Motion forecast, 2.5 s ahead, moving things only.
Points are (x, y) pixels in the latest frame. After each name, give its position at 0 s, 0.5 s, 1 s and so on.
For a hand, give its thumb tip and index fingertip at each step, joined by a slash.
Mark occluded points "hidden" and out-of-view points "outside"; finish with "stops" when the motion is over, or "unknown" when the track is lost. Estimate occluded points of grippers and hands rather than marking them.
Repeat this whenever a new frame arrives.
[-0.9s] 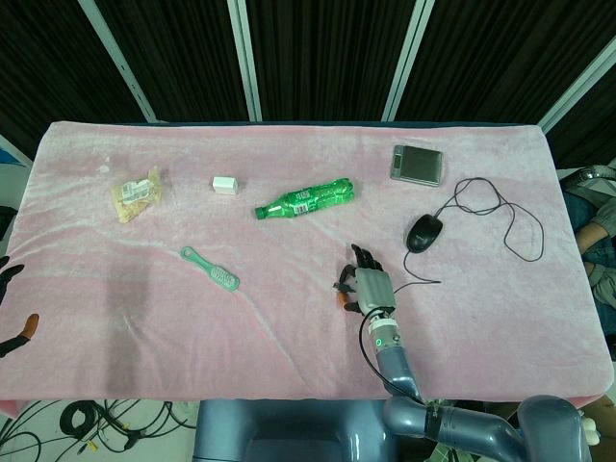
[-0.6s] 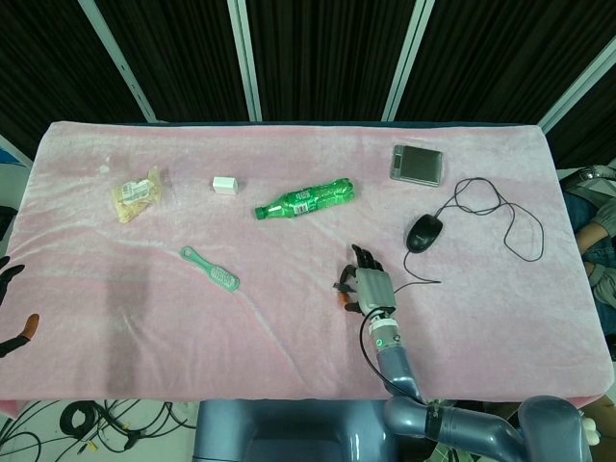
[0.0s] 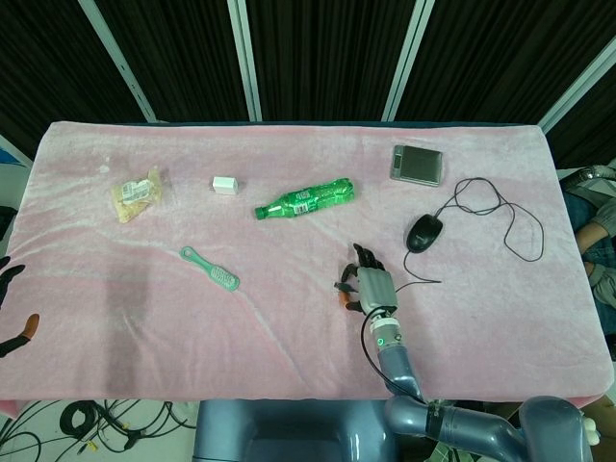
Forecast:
black USB plug of mouse cable: (344, 287) (345, 287) (343, 282) (332, 271) (345, 282) (352, 289)
right robot hand: (343, 292)/(343, 284) (345, 292)/(345, 284) (344, 287)/(343, 280) (333, 276)/(331, 269) (346, 288)/(344, 279) (354, 295)/(352, 285)

